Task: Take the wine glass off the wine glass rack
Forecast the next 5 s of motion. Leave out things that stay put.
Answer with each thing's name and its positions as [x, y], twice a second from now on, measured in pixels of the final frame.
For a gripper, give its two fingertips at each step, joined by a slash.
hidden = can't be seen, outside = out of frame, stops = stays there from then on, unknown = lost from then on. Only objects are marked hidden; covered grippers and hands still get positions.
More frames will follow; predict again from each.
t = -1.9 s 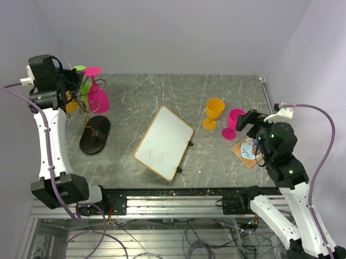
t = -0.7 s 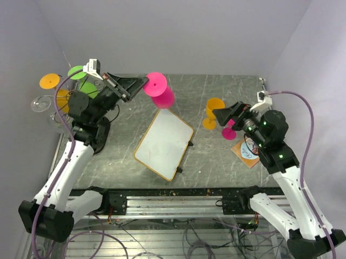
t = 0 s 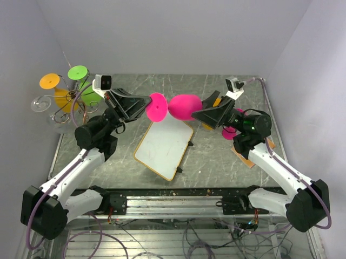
pink wine glass: [176, 107] [185, 114] [195, 112] [214, 83] [193, 89] [193, 97] [192, 103] [191, 106] stops
robot's left gripper: [152, 99]/[152, 99] [154, 104]/[154, 104] [159, 108]/[147, 116] [144, 115]/[145, 121] [117, 115]/[128, 119] [106, 120]/[120, 122] [101, 122]/[117, 123] [108, 123]/[125, 122] [118, 115]/[136, 113] [132, 99]/[151, 97] [116, 61]/[132, 54]
robot's right gripper: [191, 113]/[186, 107] [197, 119]/[195, 117] [204, 119]/[204, 118] [212, 87]/[213, 87] [186, 88]/[187, 88] [186, 99]/[187, 99] [186, 110]/[186, 110] [183, 111]/[189, 108] [182, 102]/[200, 96] [192, 108]/[210, 101] [200, 111]/[219, 104]

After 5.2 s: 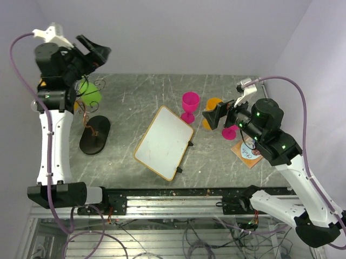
robot's left gripper: [95, 58]/[109, 49] [58, 73]/[67, 58] [43, 95]/[55, 77] [28, 118]/[41, 97] [28, 123]/[36, 100] [30, 120]/[33, 100] [36, 119]/[38, 103] [38, 117]/[40, 105] [37, 109]/[38, 106] [37, 105]/[37, 104] [34, 102]/[34, 102]
robot's right gripper: [203, 112]/[222, 104] [193, 121]/[213, 109] [191, 122]/[210, 111] [184, 139]/[201, 124] [176, 141]/[193, 125] [168, 138]/[186, 123] [168, 135]/[186, 119] stops

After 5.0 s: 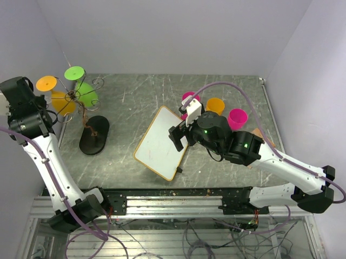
clear wine glass: [50, 113] [48, 112] [50, 111] [54, 110] [57, 116] [35, 100] [63, 69] [105, 54] [147, 64] [166, 79] [175, 84]
robot's left gripper: [35, 103]/[35, 102] [30, 99]/[30, 99] [33, 96]/[33, 96] [43, 93]/[43, 93] [49, 99]/[49, 99] [26, 88]/[26, 88] [48, 62]/[48, 62] [82, 41]/[82, 41] [130, 59]/[130, 59] [140, 74]/[140, 74] [144, 79]/[144, 79]
robot's right gripper: [170, 135]/[188, 120] [170, 135]/[188, 120] [170, 135]/[188, 119] [171, 134]/[190, 119] [172, 134]/[191, 118] [171, 133]/[189, 117] [166, 131]/[184, 116] [175, 93]/[188, 88] [182, 88]/[182, 85] [190, 89]/[183, 83] [195, 87]/[193, 86]

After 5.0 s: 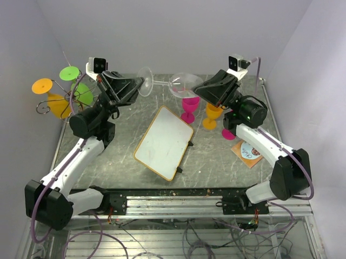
clear wine glass: [174, 84] [188, 79] [220, 52] [239, 70] [234, 91] [225, 93] [219, 95] stops
robot's left gripper: [144, 80]/[144, 80] [151, 84]/[131, 88] [156, 89]/[146, 90] [148, 89]/[150, 90] [140, 93]/[147, 93] [137, 95]/[146, 96] [133, 95]/[143, 96] [126, 95]/[138, 96] [106, 94]/[123, 93] [106, 75]/[127, 68] [75, 63]/[93, 50]
robot's right gripper: [194, 88]/[192, 87] [207, 90]/[206, 89] [225, 59]/[226, 59] [237, 77]/[238, 77] [232, 87]/[233, 88] [218, 93]/[218, 93] [214, 94]/[215, 94] [212, 94]/[216, 94] [209, 88]/[219, 88] [193, 93]/[208, 90] [203, 103]/[220, 96]

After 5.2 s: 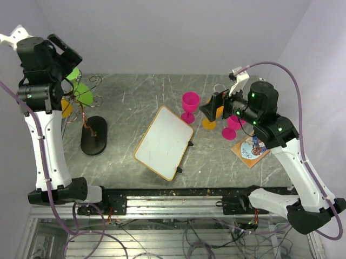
green wine glass: [78, 88] [78, 88] [78, 88] [78, 88] [78, 88] [76, 90] [72, 91] [75, 90] [76, 87] [72, 87] [71, 83]
robot's left gripper: [59, 68]/[76, 52] [56, 78]/[65, 64] [61, 83]/[66, 71] [65, 85]/[69, 74] [66, 82]/[68, 74] [66, 77]/[67, 74] [67, 71]/[67, 70] [72, 69]/[72, 69] [73, 67]/[73, 67] [64, 72]/[64, 72] [61, 66]/[61, 66]
robot's right gripper: [200, 107]/[217, 98] [196, 114]/[214, 102] [197, 113]/[217, 101] stops

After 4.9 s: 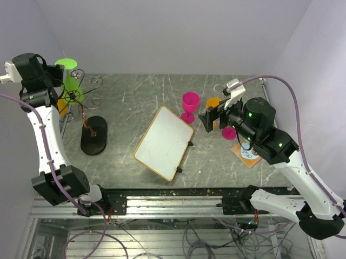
green wine glass: [71, 84] [70, 79] [82, 61] [124, 56] [147, 71] [147, 89] [149, 102] [151, 113] [179, 107] [207, 114] [218, 125]
robot's left gripper: [62, 66]/[62, 66] [60, 63]/[60, 63] [68, 49]/[68, 49] [107, 33]/[107, 33] [132, 70]/[132, 70] [127, 92]/[127, 92] [120, 102]/[120, 102] [113, 111]/[113, 111] [124, 110]/[109, 122] [127, 105]/[127, 114] [126, 104]/[132, 110]
robot's right gripper: [199, 114]/[219, 102] [199, 114]/[219, 102] [197, 115]/[216, 103] [185, 114]/[203, 103] [168, 101]/[181, 94] [172, 99]/[169, 92] [171, 118]/[161, 104] [179, 127]/[174, 119] [188, 126]/[188, 125] [215, 113]/[215, 112] [219, 139]/[219, 139]

